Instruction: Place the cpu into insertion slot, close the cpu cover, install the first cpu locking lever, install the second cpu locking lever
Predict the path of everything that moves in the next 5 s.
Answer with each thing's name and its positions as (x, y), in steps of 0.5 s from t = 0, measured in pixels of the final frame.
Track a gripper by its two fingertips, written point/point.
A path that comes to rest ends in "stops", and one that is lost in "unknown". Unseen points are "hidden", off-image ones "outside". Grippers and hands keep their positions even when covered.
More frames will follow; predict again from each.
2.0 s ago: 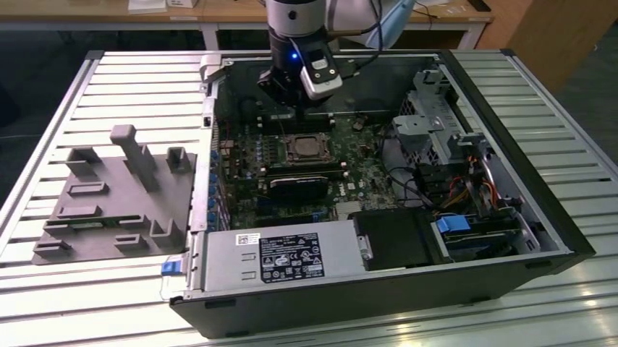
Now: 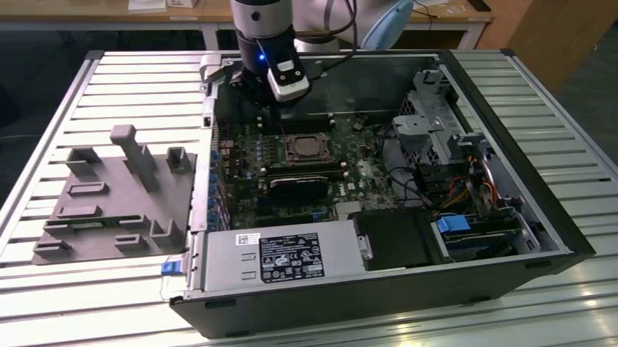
thin metal CPU locking lever: (283, 128) (283, 128) (283, 128) (283, 128) (283, 128) (283, 128) (283, 128) (283, 128) (286, 128) (291, 128) (296, 128)

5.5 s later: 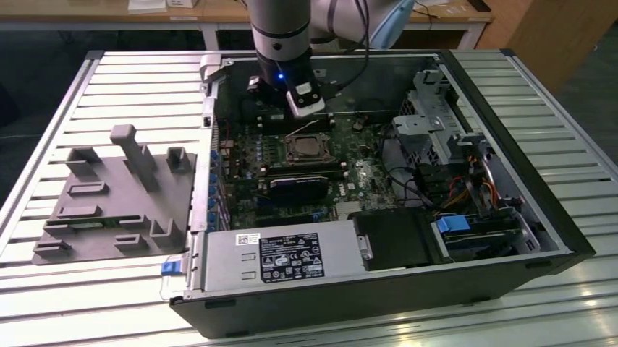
gripper: (290, 121)/(290, 121) (295, 122)/(295, 122) (300, 123)/(300, 123) (301, 123)/(301, 123) (302, 124)/(301, 124) stops

